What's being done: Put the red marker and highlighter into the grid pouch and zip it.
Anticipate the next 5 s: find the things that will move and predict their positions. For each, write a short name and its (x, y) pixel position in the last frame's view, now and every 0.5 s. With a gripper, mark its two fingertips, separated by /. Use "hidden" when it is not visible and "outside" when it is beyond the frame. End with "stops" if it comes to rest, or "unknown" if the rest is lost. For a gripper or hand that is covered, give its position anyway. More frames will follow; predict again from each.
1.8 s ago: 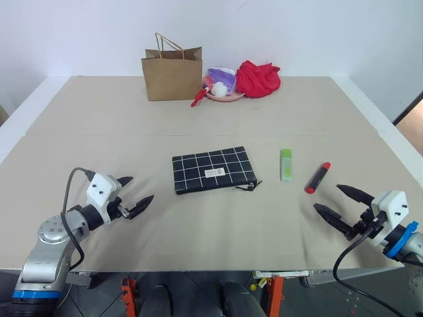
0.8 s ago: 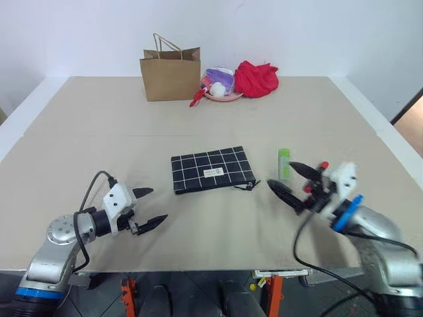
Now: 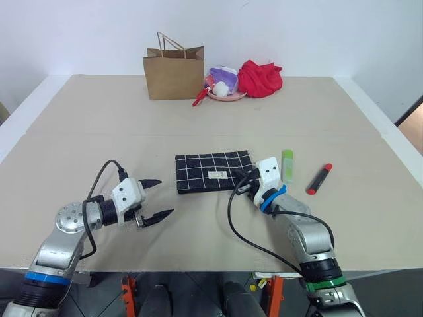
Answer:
black grid pouch: (215, 172) (213, 172) (214, 172) (215, 172) (214, 169) (215, 167) (216, 165) (216, 162) (219, 165) (225, 167) (226, 167)
left gripper: (162, 182)/(174, 209) (177, 168)/(178, 198) (191, 164)/(189, 193) (193, 178)/(192, 186) (189, 180)/(188, 183) (188, 177)/(188, 180) (189, 174)/(188, 178) (191, 172)/(190, 176) (194, 173)/(193, 177) (199, 171)/(198, 175) (200, 171)/(199, 175)
right gripper: (233, 175)/(234, 171) (232, 174)/(233, 170) (232, 175)/(233, 171) (232, 176)/(233, 173) (253, 163)/(276, 152) (255, 163)/(276, 154) (252, 168)/(263, 163) (249, 169)/(251, 167) (229, 169)/(231, 167) (206, 167)/(207, 165) (197, 168)/(199, 166)

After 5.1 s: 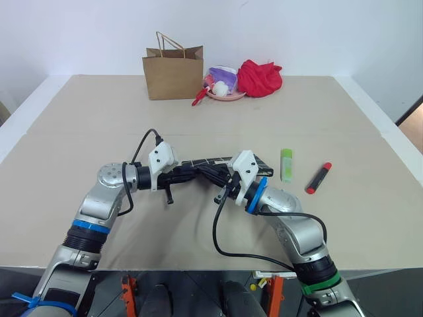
black grid pouch: (225, 167) (225, 166) (225, 166) (221, 165) (221, 164) (220, 164) (223, 168) (227, 171) (230, 173) (231, 174) (233, 178)
green highlighter: (286, 165) (286, 165) (286, 165) (286, 165) (281, 164) (280, 158) (276, 124) (258, 186) (259, 186) (242, 179) (243, 180)
left gripper: (200, 171)/(199, 175) (200, 171)/(199, 175) (200, 171)/(199, 175) (196, 171)/(195, 174) (194, 169)/(193, 173) (193, 169)/(192, 173) (194, 173)/(194, 177) (197, 174)/(196, 178) (201, 180)/(200, 184) (206, 182)/(206, 186) (205, 181)/(204, 185)
right gripper: (196, 168)/(198, 166) (227, 165)/(244, 153) (266, 161)/(294, 152) (273, 166)/(298, 164) (275, 172)/(287, 172) (277, 168)/(287, 166) (277, 139)/(290, 131) (266, 199)/(274, 187) (268, 197)/(276, 186) (254, 201)/(263, 185) (288, 183)/(305, 169)

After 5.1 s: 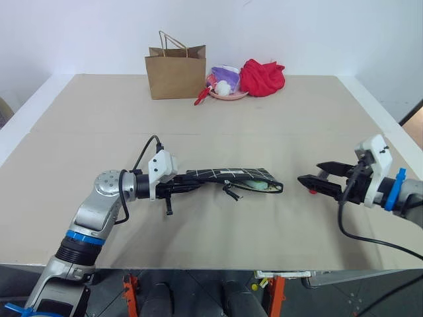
red and black marker: (322, 180) (317, 176) (310, 171) (296, 132) (257, 191) (268, 189) (266, 183) (251, 180) (237, 176) hidden hidden
right gripper: (297, 178)/(317, 165) (303, 178)/(320, 174) (307, 181)/(315, 180) (297, 146)/(307, 141) (270, 205)/(276, 194) (281, 203)/(288, 193) (279, 198)/(286, 186) (269, 204)/(273, 184) (260, 211)/(260, 182) (224, 189)/(235, 156) (221, 181)/(221, 178)

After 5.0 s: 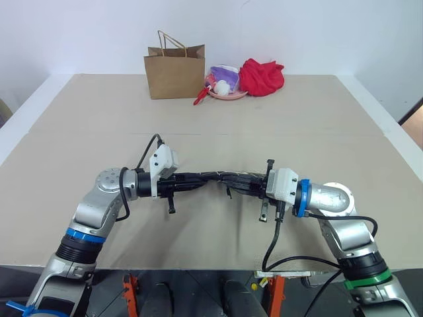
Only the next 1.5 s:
left gripper: (208, 178)/(208, 182) (209, 176)/(208, 180) (205, 176)/(206, 185) (200, 176)/(202, 192)
right gripper: (221, 181)/(221, 178) (254, 168)/(256, 164) (284, 170)/(289, 164) (290, 176)/(299, 165)

